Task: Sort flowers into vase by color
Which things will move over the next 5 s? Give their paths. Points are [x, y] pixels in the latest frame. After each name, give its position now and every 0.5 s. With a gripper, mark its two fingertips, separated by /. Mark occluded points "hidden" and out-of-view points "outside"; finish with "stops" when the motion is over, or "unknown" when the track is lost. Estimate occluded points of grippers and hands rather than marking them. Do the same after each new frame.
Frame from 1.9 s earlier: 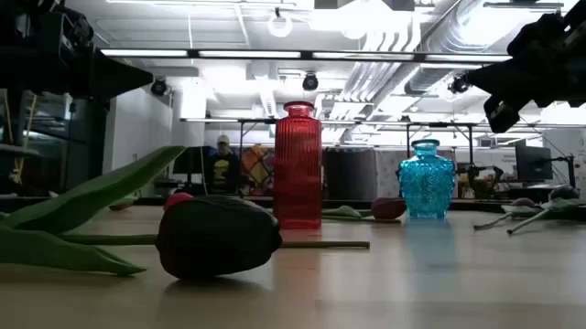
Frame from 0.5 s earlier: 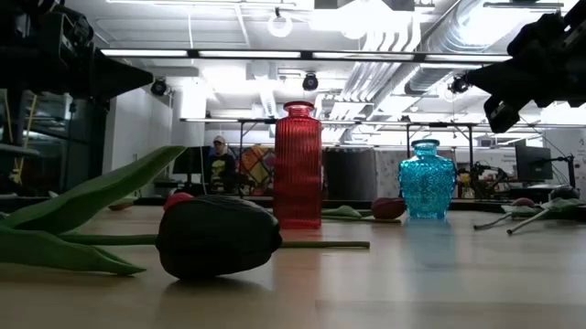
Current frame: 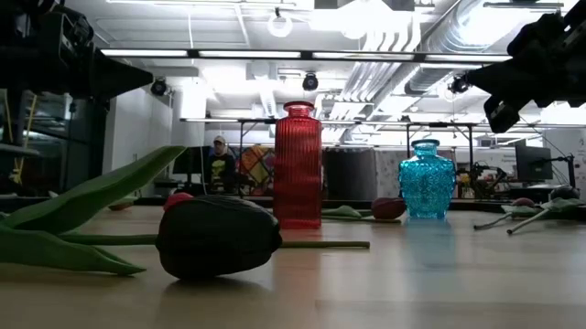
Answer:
black tulip: [552, 207] [552, 207] [552, 207] [552, 207] [552, 207] [552, 207] [552, 207] [555, 208] [517, 164] [467, 109] [430, 67]
red tulip: [515, 211] [515, 211] [515, 211] [515, 211] [515, 211] [515, 211] [515, 211] [515, 211] [503, 211] [494, 210] [494, 210]
robot's right gripper: [466, 80]/[466, 80] [466, 80]/[466, 80] [466, 80]/[466, 80] [466, 19]/[466, 19] outside [491, 128]/[522, 138] [523, 200]/[565, 204] [538, 222]/[571, 227] [523, 181]/[524, 181] [422, 49]/[422, 49] [390, 33]/[390, 33]

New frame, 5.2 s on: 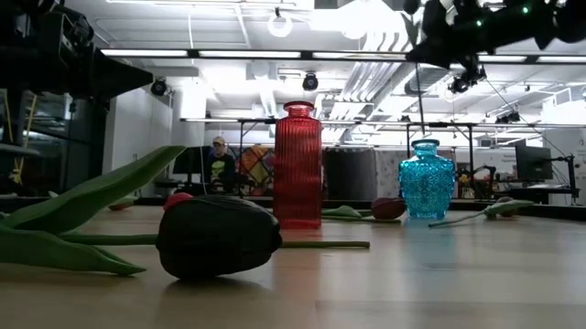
black tulip: [415, 50] [406, 64] [397, 73] [395, 79] [394, 82] stops
black tulip: [137, 230] [137, 230] [137, 230] [137, 230] [137, 230] [137, 230] [137, 230] [137, 230] [137, 230] [137, 230] [156, 230]
robot's left gripper: [153, 79]/[153, 79] [153, 79]/[153, 79] [153, 79]/[153, 79] [153, 79]/[153, 79] [153, 79]/[153, 79] [153, 79]/[153, 79] [139, 6]/[139, 6] [87, 4]/outside outside outside outside
robot's right gripper: [408, 55]/[408, 55] [402, 79]/[402, 79] [393, 88]/[396, 91] [406, 91]/[414, 99] [423, 51]/[426, 67] outside/[409, 4] outside outside outside outside outside

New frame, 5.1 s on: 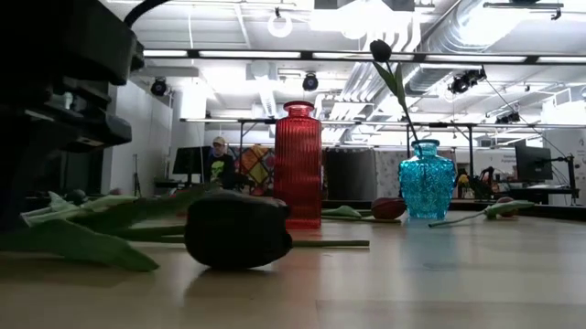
black tulip: [160, 230] hidden hidden [405, 20] [422, 47] [423, 51] [421, 55] [423, 64] [438, 85] [432, 89] [432, 89]
robot's left gripper: outside outside outside [395, 3]/[395, 3] [420, 33]/[420, 33] [424, 60]/[425, 59] [421, 67]/[430, 60] [423, 81]/[439, 66] [423, 80]/[439, 66] [394, 55]/[404, 35] [193, 101]/[212, 91]

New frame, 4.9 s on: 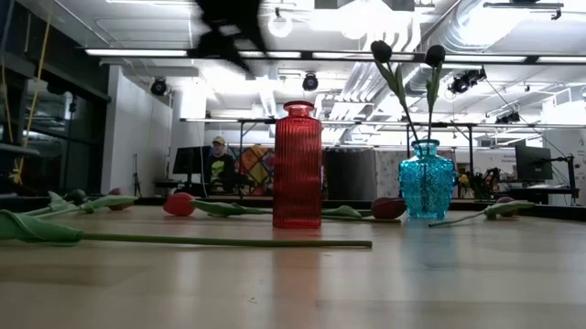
black tulip: [53, 206] [53, 206] [53, 206] [57, 204] [86, 173] [151, 93] hidden [433, 27] [424, 38] [420, 50] [420, 63]
robot's left gripper: [251, 81]/[265, 68] [15, 175]/[47, 180] [20, 197]/[54, 200] [13, 216]/[43, 221] [68, 176]/[69, 176] [235, 25]/[235, 25] outside [425, 7]/[425, 7] [425, 42]/[425, 42] [420, 72]/[420, 72] [418, 85]/[418, 85]

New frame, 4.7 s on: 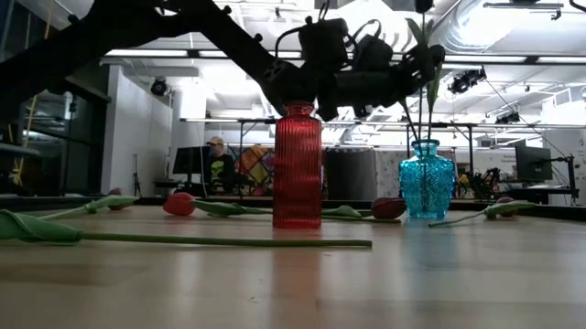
black tulip: [421, 55] [418, 69] [430, 58] [439, 80] stops
red tulip: [103, 204] [103, 204] [103, 204] [103, 204] [103, 204] [103, 204] [103, 204] [103, 204] [118, 184] [201, 62] [279, 46]
robot's left gripper: [421, 82]/[422, 82] [419, 93]/[419, 93] [426, 91]/[429, 89] [425, 98]/[438, 91] [430, 82]/[445, 71] [341, 65]/[349, 52] [130, 143]/[153, 138] [52, 205]/[84, 204] [86, 217]/[88, 217] [201, 70]/[201, 70] [286, 61]/[286, 61]

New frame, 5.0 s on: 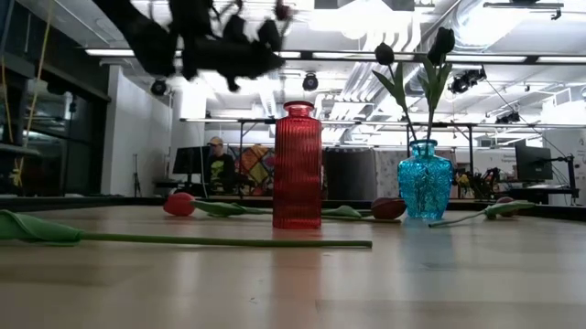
red tulip: [279, 46] [293, 53] [306, 59] [309, 70] [299, 83] [291, 93] [292, 94] [292, 94] [296, 95] [301, 95] [303, 95]
robot's left gripper: [286, 61]/[286, 61] [312, 74]/[312, 74] [306, 84]/[306, 84] [310, 97]/[311, 96] [303, 110]/[312, 105] [276, 98]/[286, 91] [259, 98]/[263, 87] [292, 172]/[284, 176] [291, 209]/[282, 217] [284, 217]/[277, 220] [265, 221]/[263, 222]

